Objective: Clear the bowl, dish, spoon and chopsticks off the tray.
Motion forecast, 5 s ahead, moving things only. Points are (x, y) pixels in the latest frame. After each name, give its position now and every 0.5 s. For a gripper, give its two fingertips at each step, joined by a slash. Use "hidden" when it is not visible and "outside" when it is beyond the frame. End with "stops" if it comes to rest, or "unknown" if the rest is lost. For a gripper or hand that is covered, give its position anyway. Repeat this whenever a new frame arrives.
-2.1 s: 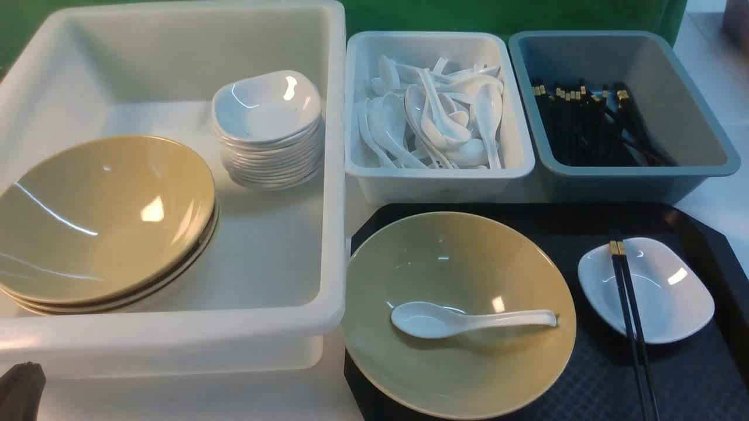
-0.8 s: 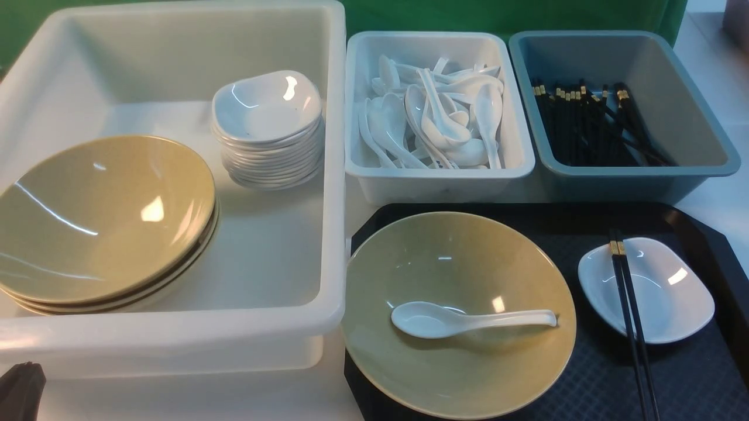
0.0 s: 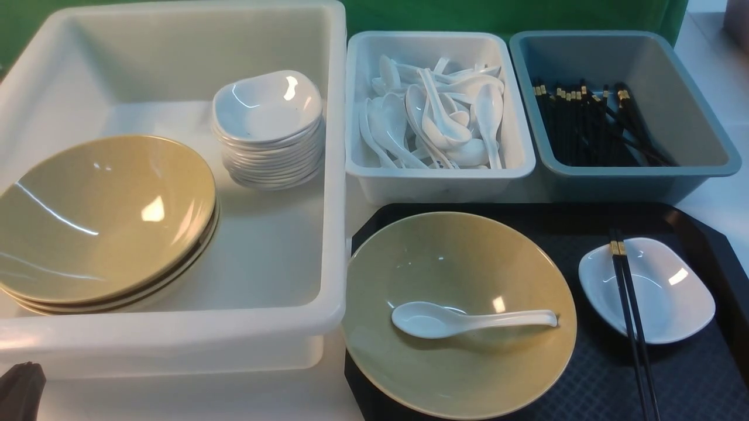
black chopsticks: (633, 327) (633, 327) (633, 327) (633, 327) (633, 327) (633, 327) (650, 314) (676, 295) (683, 167) (640, 76) (597, 127)
robot's left gripper: (33, 380)/(33, 380) (62, 353)/(62, 353) (43, 324)/(43, 324) (37, 231)/(37, 231) (206, 256)/(206, 256) (352, 318)/(352, 318) (356, 309)/(356, 309) (351, 302)/(351, 302) (378, 287)/(378, 287) (400, 271)/(400, 271) (318, 268)/(318, 268)
robot's right gripper: outside outside outside outside (705, 276)/(718, 272) (625, 279)/(669, 274) (610, 301)/(650, 298) (629, 309)/(643, 308) (671, 62)/(686, 61) (622, 1)/(636, 4) (587, 93)/(615, 92)

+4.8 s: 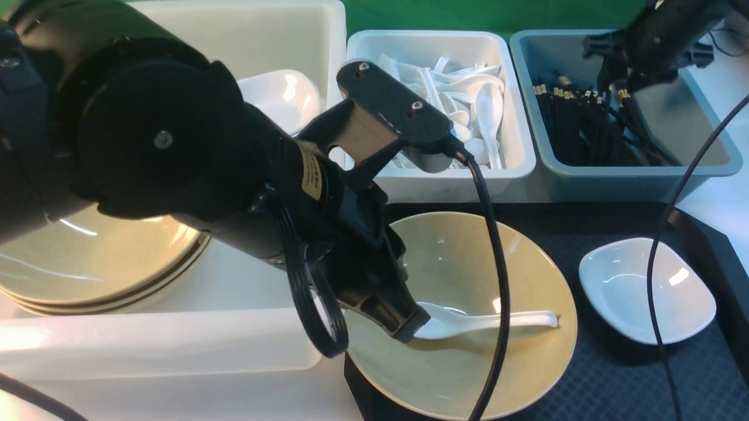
white soup spoon: (468, 319) (468, 319) (467, 303) (465, 286) (460, 181) (455, 40) (461, 96) (461, 96) (461, 96) hidden (461, 96)
large tan bowl: (460, 315) (460, 315) (460, 315) (460, 315) (460, 315) (460, 315) (460, 315) (460, 315) (463, 316) (504, 234) (265, 136)
robot's left gripper: (392, 278)/(392, 278) (228, 232)/(228, 232) (265, 372)/(265, 372) (274, 379)/(274, 379) (278, 369)/(278, 369) (305, 348)/(305, 348) (338, 216)/(355, 225) (392, 181)/(428, 211) (393, 226)/(421, 254) (463, 187)/(465, 189) (97, 15)/(100, 15)
robot's right gripper: (600, 85)/(627, 88) (550, 106)/(576, 93) (491, 351)/(491, 314) (484, 362)/(482, 331) (459, 161)/(461, 156) (444, 76)/(468, 67) (527, 77)/(570, 50) (664, 183)/(685, 166) (692, 199)/(713, 182) (687, 185)/(709, 167) (622, 161)/(628, 155)

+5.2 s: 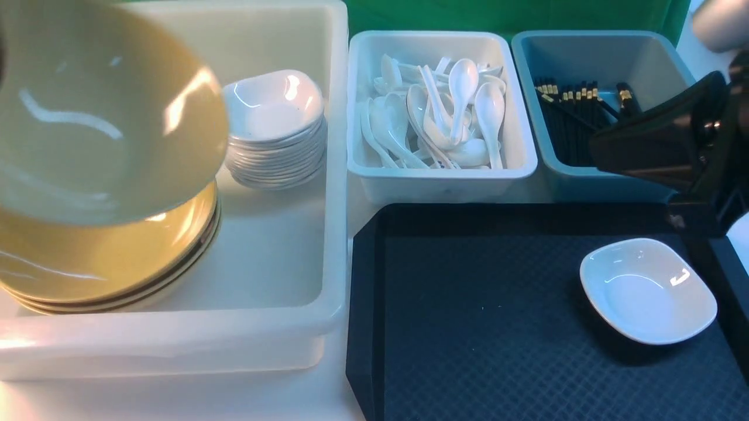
large tan bowl: (89, 108) (87, 195) (94, 210) stops
small white dish: (646, 290) (646, 290) (646, 290) (646, 290) (646, 290) (637, 283) (614, 264) (381, 85) (239, 59) (262, 91) (266, 102)
robot's left gripper: outside outside outside (161, 117)/(221, 121) (511, 206)/(559, 234) (572, 262)/(612, 280) (592, 228)/(594, 228) outside (175, 7)/(176, 7) (219, 89)/(237, 91) (160, 20)/(218, 30)
robot's right gripper: (599, 153)/(602, 149) (597, 157)/(600, 153) (596, 161)/(600, 156) (633, 167)/(639, 161) outside outside outside (656, 210)/(658, 205) (499, 255)/(501, 250) (477, 279)/(479, 273) (483, 262)/(486, 256)

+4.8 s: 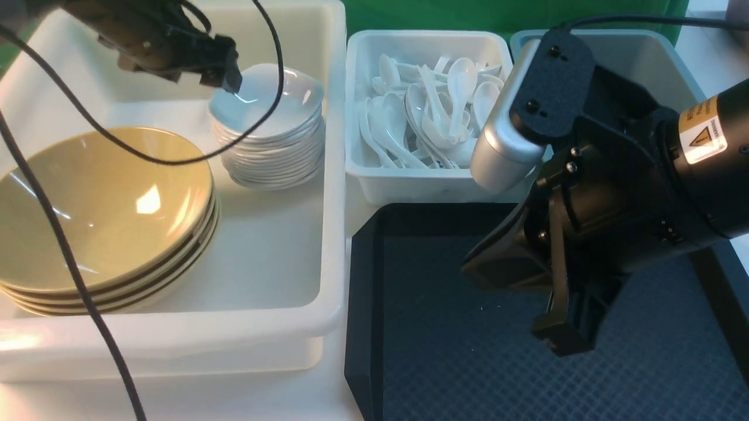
robot's left gripper: (185, 73)/(236, 83) outside outside outside outside outside outside outside outside outside outside
robot's right gripper: (475, 277)/(478, 270) (492, 203)/(495, 196) (504, 180)/(510, 172) (667, 96)/(676, 87) (665, 101)/(676, 91) (657, 121)/(662, 117) outside outside stops

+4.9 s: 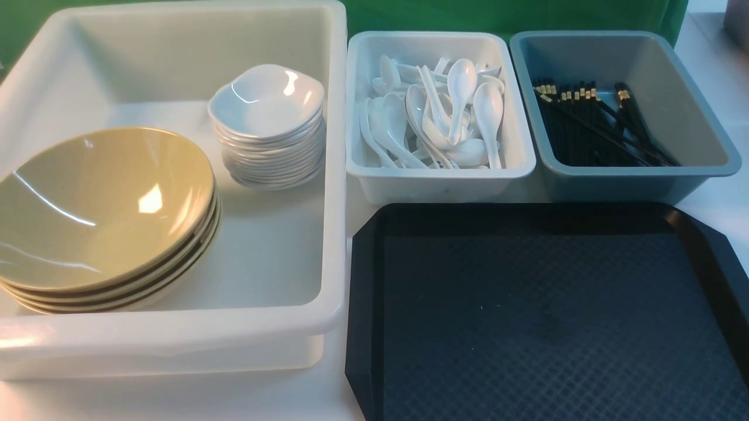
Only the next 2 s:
robot's left gripper: outside (21, 347)/(22, 347) (42, 381)/(43, 381) stops

